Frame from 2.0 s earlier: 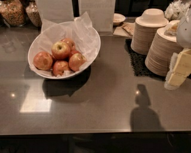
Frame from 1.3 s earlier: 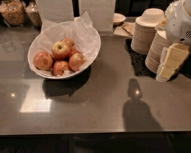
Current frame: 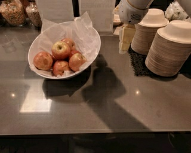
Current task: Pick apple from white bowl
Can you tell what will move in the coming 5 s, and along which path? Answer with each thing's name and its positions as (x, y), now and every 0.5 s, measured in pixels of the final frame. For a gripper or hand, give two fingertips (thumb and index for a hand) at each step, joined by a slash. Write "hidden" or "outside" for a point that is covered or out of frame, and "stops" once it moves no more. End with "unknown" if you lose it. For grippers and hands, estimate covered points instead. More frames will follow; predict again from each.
robot gripper with yellow fingers: (122, 52)/(114, 12) (121, 52)/(111, 12) (120, 45)/(104, 3) (118, 39)/(96, 0) (110, 38)/(89, 0) (102, 37)/(80, 0) (100, 37)/(78, 0) (99, 37)/(76, 0) (99, 37)/(76, 0) (91, 38)/(67, 0) (68, 40)/(42, 0)

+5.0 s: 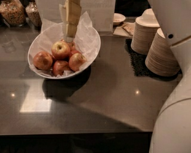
robot gripper with yellow fingers: (68, 40)/(42, 0) (67, 44)/(42, 1) (70, 58)/(51, 17) (69, 58)/(54, 18) (64, 57)/(62, 19) (62, 58)/(60, 23) (61, 59)/(59, 25) (55, 63)/(58, 31) (55, 65)/(58, 34) (53, 63)/(56, 38) (52, 60)/(54, 41)
human hand: outside outside (133, 16)/(135, 17) (121, 11)/(121, 4) outside outside outside outside outside outside outside

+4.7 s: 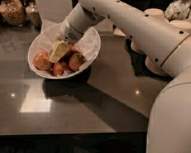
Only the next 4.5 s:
red-yellow apple: (61, 50) (60, 49) (54, 43) (47, 34) (40, 25) (39, 22) (43, 18) (50, 11) (62, 11) (73, 14)
robot gripper with yellow fingers: (52, 61)/(55, 40) (52, 59)/(54, 41) (47, 54)/(48, 34) (39, 47)/(40, 23) (32, 40)/(32, 13) (32, 38)/(30, 9) (36, 35)/(33, 4) (43, 29)/(40, 1) (55, 28)/(52, 2) (67, 30)/(65, 4)

